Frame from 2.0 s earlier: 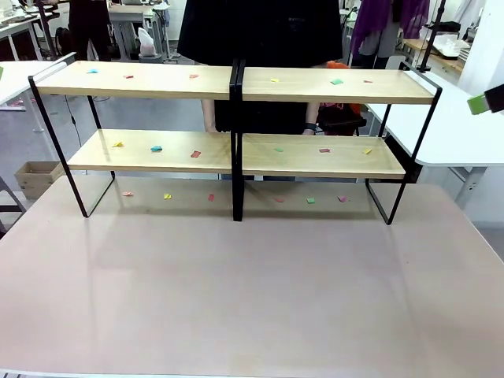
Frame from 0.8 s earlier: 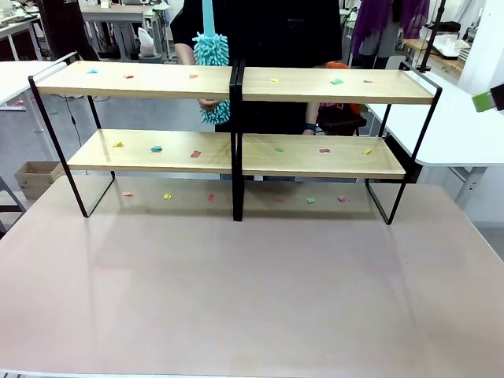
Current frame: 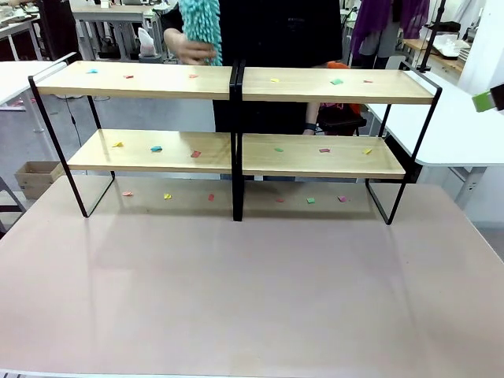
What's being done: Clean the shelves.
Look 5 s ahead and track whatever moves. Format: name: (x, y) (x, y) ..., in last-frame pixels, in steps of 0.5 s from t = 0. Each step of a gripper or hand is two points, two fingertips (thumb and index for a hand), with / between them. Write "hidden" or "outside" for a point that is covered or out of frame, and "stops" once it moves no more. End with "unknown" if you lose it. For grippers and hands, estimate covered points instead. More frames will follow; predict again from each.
turquoise microfiber duster: (199, 14) (168, 8) (152, 9) (138, 11) (138, 16) (147, 16) (155, 13) (155, 13) (153, 13) stops
left gripper: outside (6, 52)/(3, 63) (13, 49)/(9, 60) (12, 33)/(9, 45) (8, 17)/(5, 30) (9, 20)/(7, 34) (12, 21)/(9, 35) (15, 28)/(12, 41) (15, 28)/(12, 41) (15, 28)/(12, 41) outside
right gripper: (472, 98)/(477, 111) (461, 75)/(465, 87) (458, 62)/(464, 74) (467, 40)/(473, 52) (480, 26)/(485, 40) (499, 14)/(502, 28) (496, 20)/(501, 35) stops
hand on the left: (206, 38)/(213, 47) (193, 21)/(184, 31) (182, 21)/(172, 30) (178, 23)/(168, 32) (176, 26)/(165, 35) (178, 25)/(166, 34) (180, 23)/(169, 31) (180, 23)/(169, 31) (179, 22)/(166, 30) stops

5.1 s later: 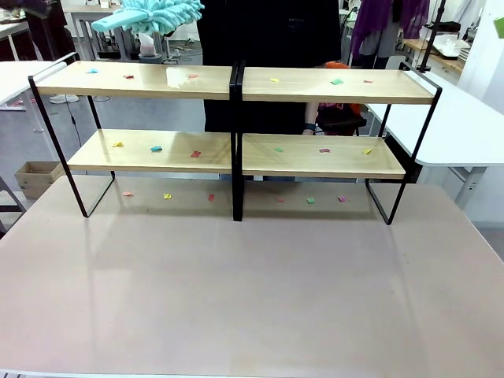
turquoise microfiber duster: (150, 14) (150, 14) (148, 15) (149, 16) (150, 14) (151, 9) (146, 4) hidden hidden (7, 45) (5, 60)
left gripper: outside outside (99, 38)/(105, 1) (123, 34)/(121, 3) (129, 33)/(126, 2) (133, 24)/(132, 6) (132, 16)/(133, 6) outside outside outside outside
hand on the left: (176, 23)/(164, 30) (176, 23)/(163, 30) (175, 23)/(162, 30) (176, 24)/(163, 31) (176, 23)/(164, 30) (179, 16)/(164, 23) (194, 11)/(169, 20) (212, 65)/(191, 75) (227, 154)/(224, 165) (222, 170)/(223, 178) (227, 170)/(227, 178)
hand on the right: (301, 148)/(304, 159) (301, 149)/(304, 160) (302, 150)/(305, 161) (302, 150)/(305, 161) (302, 150)/(305, 161) (302, 150)/(305, 161) (305, 150)/(308, 161) (311, 152)/(314, 164) (317, 156)/(320, 167) (316, 165)/(320, 176) (317, 169)/(321, 179)

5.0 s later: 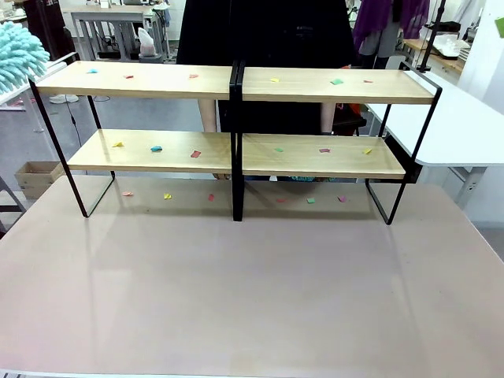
turquoise microfiber duster: (5, 60) (5, 60) (5, 60) (7, 59) (52, 37) (107, 25) (146, 38) (164, 52) (155, 68) (97, 67) (21, 54)
turquoise microfiber duster: (291, 175) (282, 154) (305, 158) (301, 150) (287, 116) (280, 86) (277, 110) (308, 117) (352, 122) (370, 122) (370, 119)
blue paper scrap: (92, 71) (92, 71) (92, 71) (92, 71) (92, 71) (92, 71) (92, 71) (92, 71) (92, 71) hidden (58, 122)
green paper scrap: (279, 150) (279, 150) (279, 150) (279, 150) (279, 150) (279, 150) (279, 150) hidden hidden hidden (371, 209)
magenta paper scrap: (324, 150) (324, 150) (324, 150) (324, 150) (324, 150) (324, 150) (324, 150) (324, 150) hidden hidden (365, 192)
yellow paper scrap: (368, 151) (368, 151) (368, 151) (368, 151) (368, 151) (368, 151) (368, 151) (368, 151) hidden hidden (375, 194)
left gripper: outside outside outside outside outside (65, 36)/(67, 45) (111, 51)/(118, 59) (136, 68)/(148, 73) (128, 84)/(143, 91) (105, 84)/(119, 91) outside
hand on the left: (227, 170)/(227, 178) (246, 132)/(239, 145) (278, 127)/(271, 134) (276, 130)/(269, 137) (239, 138)/(234, 150) (231, 147)/(227, 158) (232, 148)/(228, 159) (233, 146)/(229, 157) (234, 144)/(230, 155) stops
hand on the right: (317, 169)/(321, 179) (310, 156)/(314, 167) (307, 145)/(311, 155) (299, 132)/(305, 137) (296, 93)/(303, 101) (291, 61)/(297, 71) (282, 75)/(289, 84) (301, 78)/(309, 86) (326, 77)/(335, 85) (331, 78)/(342, 85) (333, 76)/(343, 83)

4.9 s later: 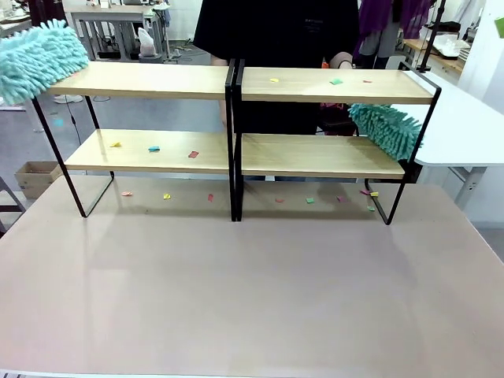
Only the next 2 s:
turquoise microfiber duster: (28, 66) (11, 20) (61, 31) (110, 59) (120, 71)
turquoise microfiber duster: (376, 121) (344, 116) (318, 125) (310, 153) (310, 164)
left gripper: outside outside (49, 55)/(56, 63) (76, 78)/(85, 86) (81, 88)/(91, 98)
hand on the left: (235, 142)/(231, 153) (234, 142)/(230, 153) (230, 144)/(225, 155) (225, 146)/(221, 157) (220, 148)/(217, 158)
hand on the right: (335, 77)/(346, 84) (323, 75)/(331, 84) (319, 87)/(326, 96) (308, 124)/(314, 133) (302, 142)/(308, 150)

